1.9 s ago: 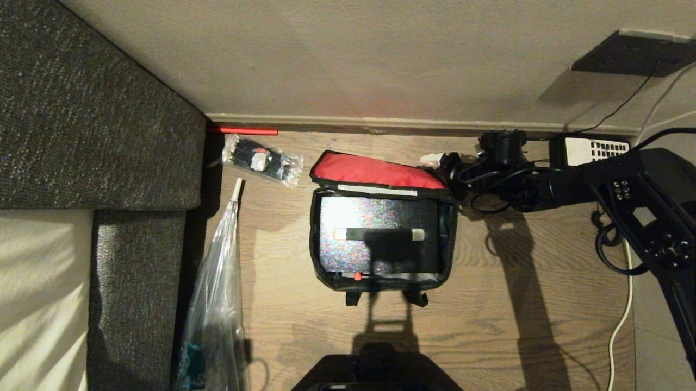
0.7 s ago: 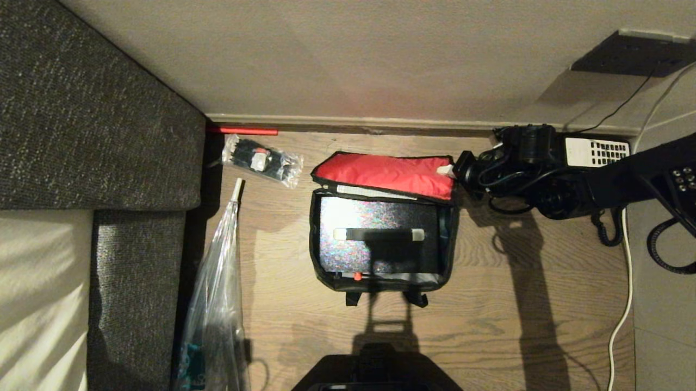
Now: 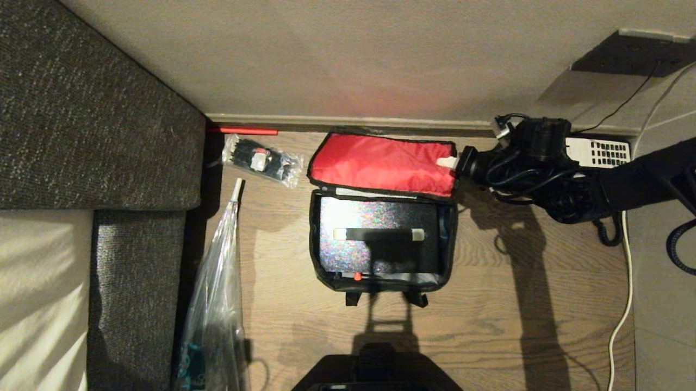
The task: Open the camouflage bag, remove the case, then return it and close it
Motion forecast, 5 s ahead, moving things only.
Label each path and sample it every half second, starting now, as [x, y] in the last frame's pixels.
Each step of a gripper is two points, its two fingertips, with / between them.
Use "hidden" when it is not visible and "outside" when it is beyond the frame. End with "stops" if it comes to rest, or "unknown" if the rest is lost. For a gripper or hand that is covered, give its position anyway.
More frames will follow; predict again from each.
camouflage bag: [383, 214] [381, 207] [381, 205] [382, 202] [385, 199] [386, 199] [387, 205] [386, 218] [384, 232] [383, 243] [383, 243]
robot's right gripper: [437, 150]/[438, 151] [436, 146]/[437, 146] [438, 152]/[439, 152] [443, 148]/[444, 147] [448, 145]/[450, 144] [445, 164]/[446, 162] [445, 180]/[446, 178] [435, 200]/[448, 177] [446, 222]/[459, 199] [464, 230]/[477, 214] [495, 219]/[506, 215]

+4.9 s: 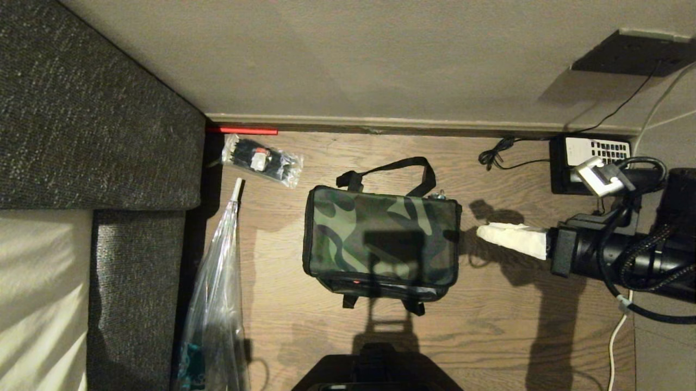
camouflage bag: [383, 243] [383, 243] [383, 243] [383, 243] [383, 243] [383, 243] [382, 246] [380, 256] [377, 266] [376, 279] [375, 293]
robot's right gripper: [480, 223]/[491, 216] [576, 243]/[577, 243] [673, 378]/[674, 377] outside outside stops

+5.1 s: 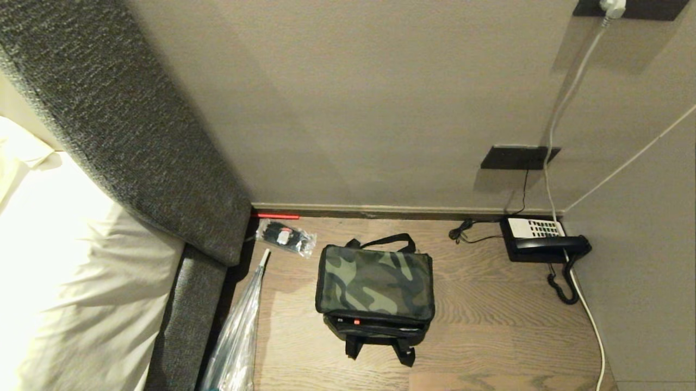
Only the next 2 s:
camouflage bag: [375, 294] [375, 309] [375, 324] [374, 339] [375, 350]

